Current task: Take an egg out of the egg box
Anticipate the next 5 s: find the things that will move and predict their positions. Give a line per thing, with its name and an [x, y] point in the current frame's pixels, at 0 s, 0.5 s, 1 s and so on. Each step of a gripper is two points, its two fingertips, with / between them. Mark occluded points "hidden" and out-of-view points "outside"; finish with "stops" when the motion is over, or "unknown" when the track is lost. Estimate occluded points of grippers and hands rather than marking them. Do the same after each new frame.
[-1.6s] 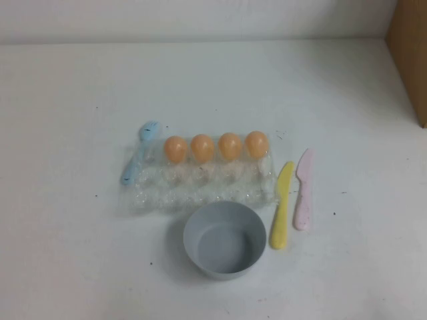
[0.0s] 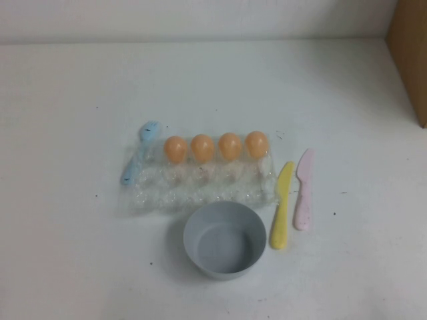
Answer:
brown egg: [257, 145] [257, 145] [257, 145] [257, 145] [257, 145] [257, 145] [257, 145] [257, 145] [256, 145] [255, 145] [248, 164]
robot's right gripper: outside outside outside outside outside [401, 173]/[401, 173] [313, 151]/[321, 134] [266, 146]/[271, 121] [256, 152]/[260, 128] [255, 156]/[258, 133] [254, 147]/[256, 130]

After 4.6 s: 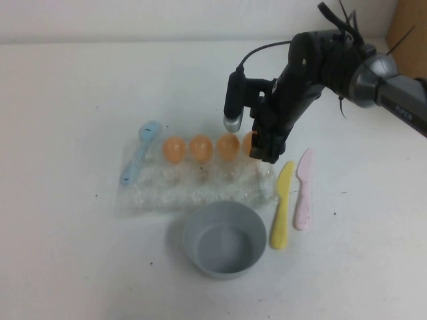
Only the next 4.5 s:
brown egg: [254, 145] [245, 171] [236, 197] [228, 223] [230, 225] stops
robot's right gripper: [255, 155]/[258, 134] [256, 139]/[259, 121] [227, 151]/[226, 130] [231, 230]/[231, 209] [234, 208]/[236, 190] [287, 197]/[287, 197] [401, 239]/[401, 239] outside outside outside

